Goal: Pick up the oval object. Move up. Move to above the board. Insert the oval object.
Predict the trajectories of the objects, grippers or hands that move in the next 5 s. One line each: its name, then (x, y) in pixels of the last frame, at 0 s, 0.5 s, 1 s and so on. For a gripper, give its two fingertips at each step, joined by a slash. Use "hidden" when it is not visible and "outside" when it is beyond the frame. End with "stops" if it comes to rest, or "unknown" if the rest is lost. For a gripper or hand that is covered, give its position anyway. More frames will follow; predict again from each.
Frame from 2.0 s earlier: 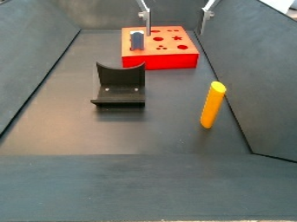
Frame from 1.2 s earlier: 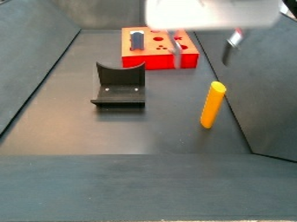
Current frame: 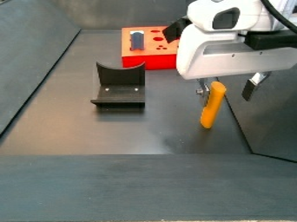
yellow oval peg: (213, 105) (213, 105) (218, 105) (218, 104) (219, 102) (222, 89) (224, 76) (226, 55) (230, 29) (234, 5) (209, 0)
gripper: (205, 103)/(243, 98) (201, 103)/(239, 98) (210, 101)/(227, 99) (208, 99)/(225, 97) (211, 98)/(227, 96) (214, 84)/(232, 82) (214, 72)/(234, 69) (213, 51)/(236, 49) (217, 17)/(245, 15) outside outside

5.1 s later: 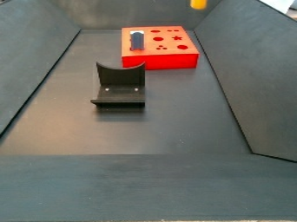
yellow oval peg: (203, 0) hidden hidden hidden hidden hidden (164, 0) (160, 4) (155, 11) (156, 11) (157, 13)
gripper: outside outside outside outside outside outside outside (154, 0)/(160, 4) (154, 4)/(157, 8) (155, 5)/(156, 8) (156, 7)/(158, 11)

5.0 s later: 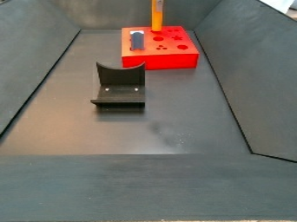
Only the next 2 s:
yellow oval peg: (157, 13) (157, 14) (157, 15) (157, 19) (157, 22)
gripper: (156, 7)/(158, 11) (153, 9)/(155, 12) (156, 8)/(158, 12) (156, 12)/(157, 16) (157, 17)/(158, 21)

